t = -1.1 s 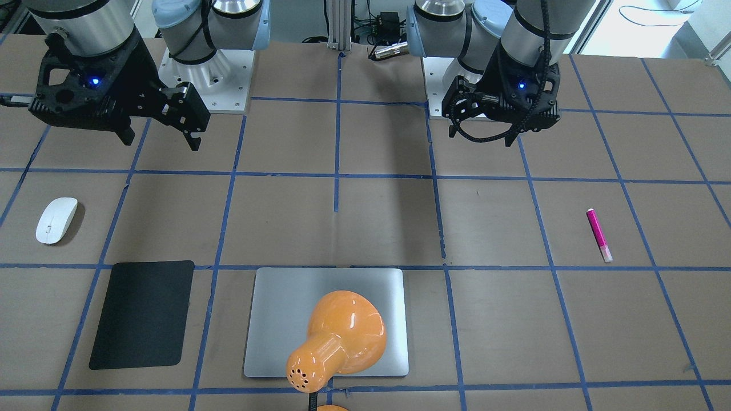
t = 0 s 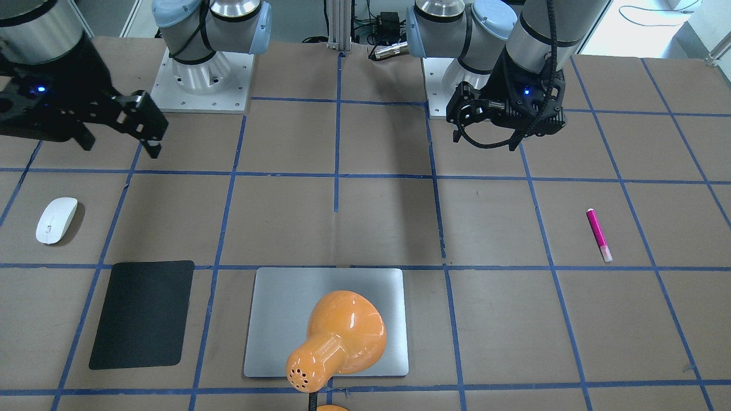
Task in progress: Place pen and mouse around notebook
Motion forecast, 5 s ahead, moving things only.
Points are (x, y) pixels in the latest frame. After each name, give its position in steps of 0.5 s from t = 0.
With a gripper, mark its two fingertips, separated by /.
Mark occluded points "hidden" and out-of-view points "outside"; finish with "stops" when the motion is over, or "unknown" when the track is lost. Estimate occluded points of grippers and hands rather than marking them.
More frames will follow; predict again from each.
white computer mouse: (56, 220) (56, 220) (56, 220) (56, 220) (56, 220) (56, 220) (52, 222) (58, 247) (86, 278) (132, 311) (137, 316)
robot's left gripper: (508, 148)/(458, 140) (532, 158)/(483, 152) (590, 170)/(548, 168) (624, 189)/(586, 188) (631, 209)/(597, 210) (628, 229)/(594, 232) (621, 242)/(587, 244) (609, 245)/(589, 246) (608, 246)/(595, 246) (605, 246)/(594, 246) (604, 240)/(598, 240)
robot's right gripper: (153, 153)/(92, 146) (44, 160)/outside (28, 186)/outside (60, 203)/(16, 201) (77, 216)/(36, 215) (78, 218)/(38, 216) (71, 219)/(44, 218) (71, 237)/(41, 237) (110, 271)/(78, 273) (156, 299)/(125, 300) (161, 308)/(131, 308)

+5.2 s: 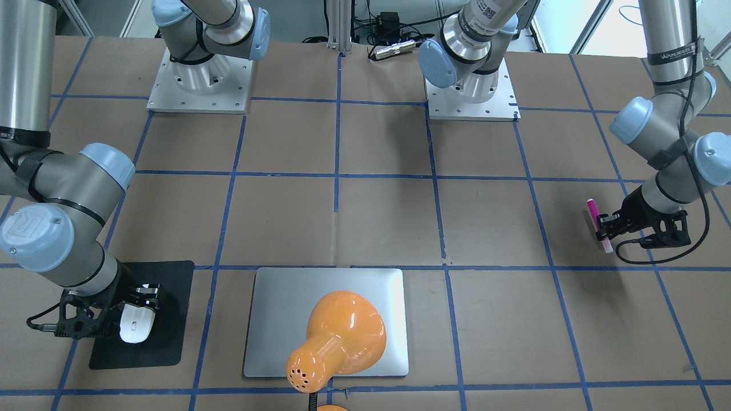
pink pen: (600, 225) (574, 231) (526, 236) (463, 239) (411, 240) (379, 237) (347, 234) (337, 237) stops
robot's left gripper: (604, 237)/(598, 238) (589, 243)/(583, 246) (543, 248)/(538, 252) (474, 248)/(471, 254) (415, 239)/(413, 245) (376, 235)/(375, 241) (358, 235)/(357, 241) (350, 235)/(347, 247) (376, 232)/(356, 262) (439, 239)/(409, 263) (502, 219)/(459, 231)
robot's right gripper: (160, 308)/(131, 308) (162, 306)/(124, 306) (156, 290)/(108, 289) (170, 233)/(115, 227) (209, 169)/(148, 163) (213, 156)/(151, 151) stops

